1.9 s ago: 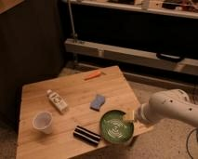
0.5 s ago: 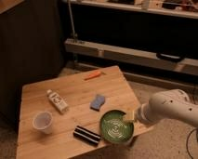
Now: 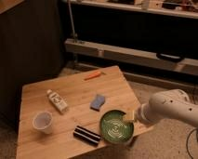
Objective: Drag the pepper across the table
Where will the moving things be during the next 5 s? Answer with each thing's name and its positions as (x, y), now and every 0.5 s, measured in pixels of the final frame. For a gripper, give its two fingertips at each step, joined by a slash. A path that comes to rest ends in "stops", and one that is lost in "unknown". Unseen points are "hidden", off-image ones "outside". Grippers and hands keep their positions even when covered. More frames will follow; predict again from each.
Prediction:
robot's right gripper: (124, 118)/(145, 122) (123, 116)/(144, 120) (119, 100)/(138, 104) (113, 83)/(130, 87) (110, 77)/(127, 83) (110, 76)/(127, 83) (110, 72)/(123, 83) (110, 72)/(123, 84) (109, 71)/(121, 84) (100, 66)/(112, 78) (101, 64)/(111, 77)

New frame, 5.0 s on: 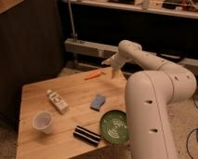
robot's right gripper: (101, 64)/(111, 77) (103, 64)/(111, 78) (99, 65)/(108, 78) (97, 66)/(106, 78) (94, 66)/(104, 78) (94, 66)/(103, 78) (94, 66)/(103, 78) (93, 67)/(102, 78) (92, 67)/(102, 78) (91, 68)/(102, 78) (93, 69)/(103, 79)

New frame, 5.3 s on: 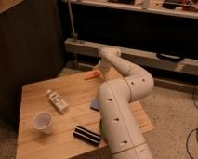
robot's right gripper: (93, 69)/(103, 79) (96, 72)/(101, 77) (96, 72)/(101, 77) (94, 71)/(103, 78) (98, 72)/(107, 79) (99, 70)/(107, 78) (98, 69)/(106, 77) (96, 70)/(104, 78) (96, 71)/(104, 78) (97, 72)/(102, 77) (97, 72)/(102, 77)

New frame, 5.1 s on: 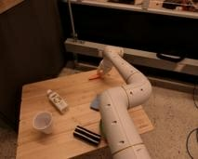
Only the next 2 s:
orange pepper: (97, 76) (100, 81) (104, 85) (98, 85) (88, 85)
robot's right gripper: (97, 72)/(102, 77) (101, 76)/(107, 80) (102, 80)/(109, 84) (100, 83)/(107, 87) (96, 81)/(110, 88)

